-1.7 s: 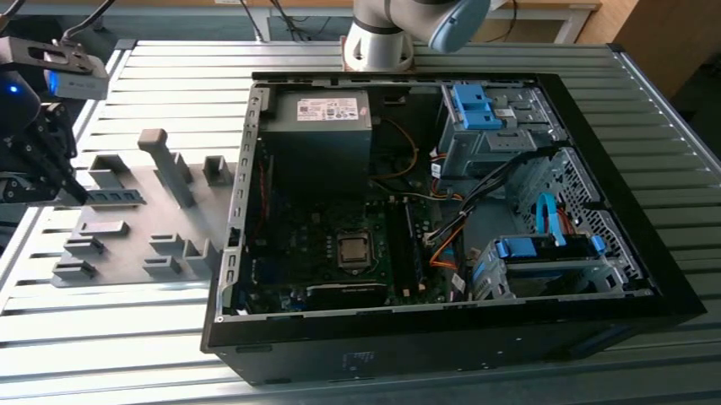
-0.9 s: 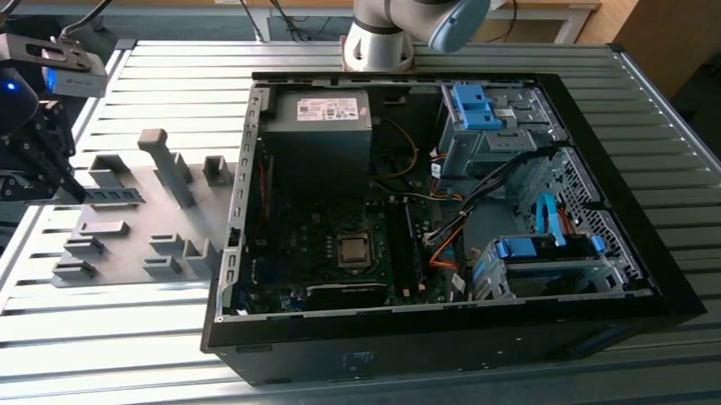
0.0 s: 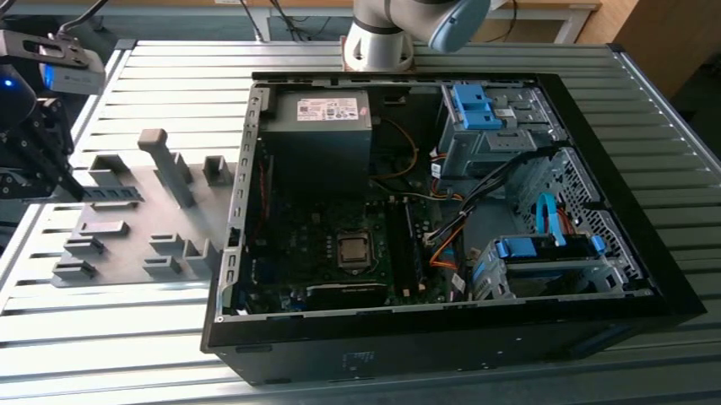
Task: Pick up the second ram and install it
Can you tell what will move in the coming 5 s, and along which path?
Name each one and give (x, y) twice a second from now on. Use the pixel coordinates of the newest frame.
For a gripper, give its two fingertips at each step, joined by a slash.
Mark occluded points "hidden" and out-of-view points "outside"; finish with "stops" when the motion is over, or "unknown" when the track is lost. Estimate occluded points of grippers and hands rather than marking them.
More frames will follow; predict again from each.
green RAM stick: (81, 195) (80, 194) (79, 193) (78, 192) (77, 191) (76, 189) (74, 188) stops
gripper: (80, 202)/(79, 205) (79, 201)/(78, 204) (78, 200)/(77, 203) (77, 198)/(76, 201) (76, 197)/(74, 200) (75, 196)/(74, 199) (73, 194)/(72, 197) stops

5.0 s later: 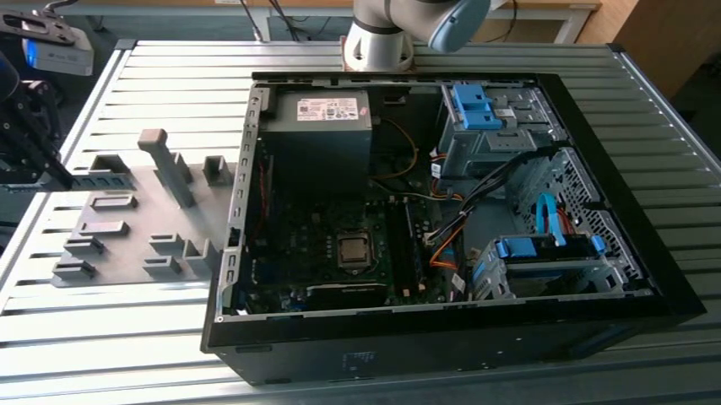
green RAM stick: (71, 183) (70, 181) (68, 179) (65, 178) (63, 176) (61, 174) (59, 171) (58, 169) (56, 167) (54, 165) (52, 163)
gripper: (69, 190)/(68, 193) (68, 189)/(66, 192) (66, 187)/(65, 190) (64, 185)/(63, 188) (62, 183)/(60, 186) (60, 181)/(59, 184) (58, 179)/(56, 182) (56, 177)/(54, 180) (54, 175)/(52, 178) stops

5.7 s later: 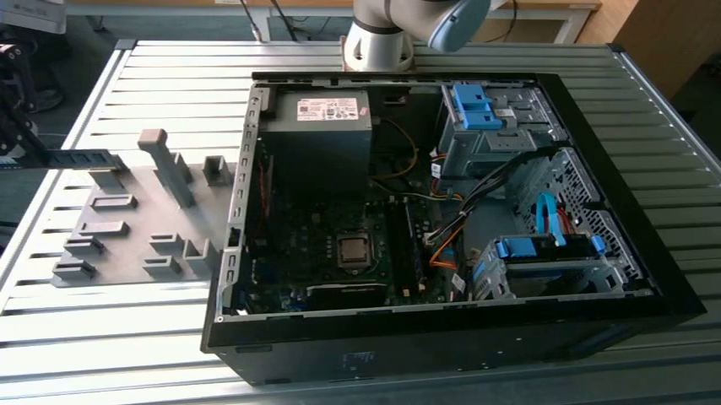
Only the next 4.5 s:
green RAM stick: (50, 160) (48, 158) (46, 156) (44, 154) (41, 152) (38, 148) (35, 144) (31, 140) (27, 136) (23, 131)
gripper: (48, 169)/(46, 172) (46, 167)/(44, 170) (44, 165)/(43, 169) (43, 164)/(41, 167) (41, 162)/(39, 165) (37, 158)/(35, 161) (34, 154)/(32, 158) (29, 150)/(27, 154) (26, 147)/(24, 150) (22, 143)/(20, 146)

